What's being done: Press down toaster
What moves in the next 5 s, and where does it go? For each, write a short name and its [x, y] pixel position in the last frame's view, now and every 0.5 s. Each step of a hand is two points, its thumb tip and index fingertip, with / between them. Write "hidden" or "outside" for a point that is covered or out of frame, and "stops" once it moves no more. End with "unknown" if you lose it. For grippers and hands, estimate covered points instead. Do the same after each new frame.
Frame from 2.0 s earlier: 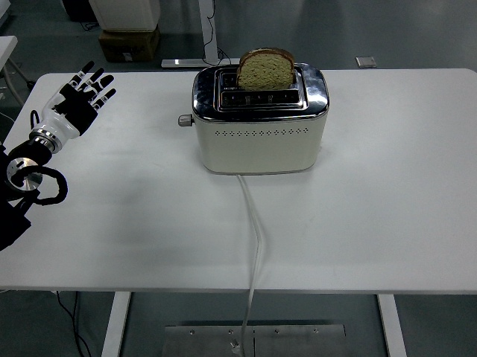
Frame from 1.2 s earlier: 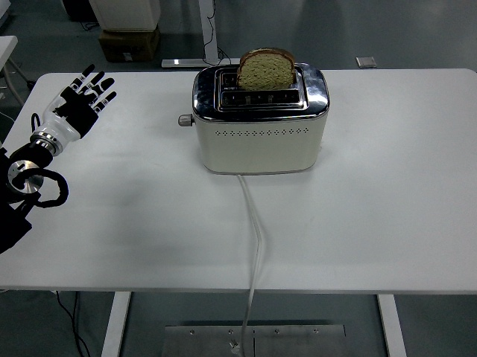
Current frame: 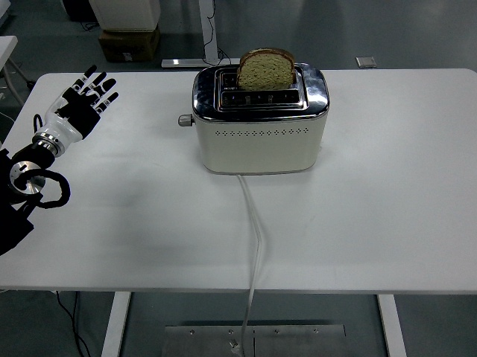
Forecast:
left robot hand: [116, 81]/[95, 66] [108, 64]/[89, 50] [137, 51]/[119, 31] [145, 82]/[141, 31] [135, 153]/[154, 94] [139, 168]/[162, 114] [149, 168]/[172, 116] [153, 165]/[175, 114] [154, 164]/[175, 113] [160, 165]/[182, 115] [162, 174]/[184, 124]

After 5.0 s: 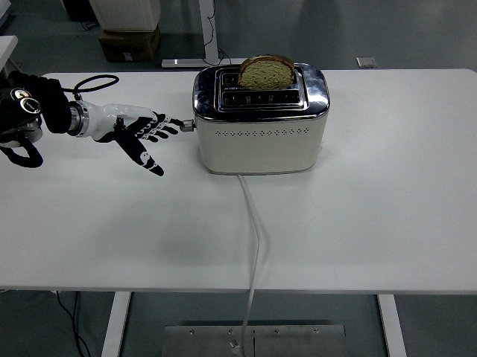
slice of bread: [267, 79] [267, 81] [267, 78] [267, 77] [267, 77] [267, 77] [267, 77] [267, 78] [268, 83] [268, 86] [267, 91]
silver toaster lever: [187, 126] [188, 127] [187, 124] [187, 123] [187, 123] [187, 123] [187, 123] [188, 125] [189, 129] [190, 133] [190, 138]
left robot hand: [162, 174]/[184, 124] [161, 176]/[180, 127] [167, 178]/[184, 131] [163, 172]/[179, 124] [157, 162]/[174, 112] [162, 163]/[180, 114] [168, 165]/[186, 116] [170, 168]/[187, 118] [172, 173]/[189, 121] [174, 176]/[190, 125] [174, 181]/[189, 131]

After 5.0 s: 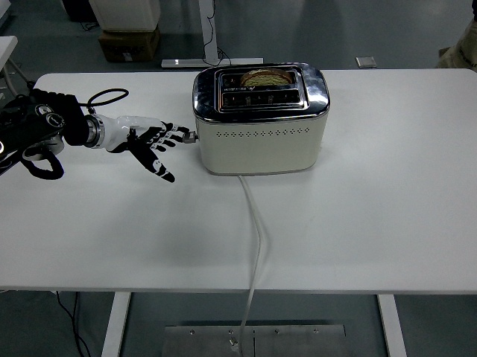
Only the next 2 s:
slice of bread: [267, 91] [266, 88] [265, 73] stops
silver toaster lever: [190, 138] [189, 137] [186, 122] stops
left robot hand: [174, 181]/[189, 131] [171, 186]/[186, 137] [164, 185]/[177, 138] [158, 139]/[166, 90] [170, 51]/[166, 26]

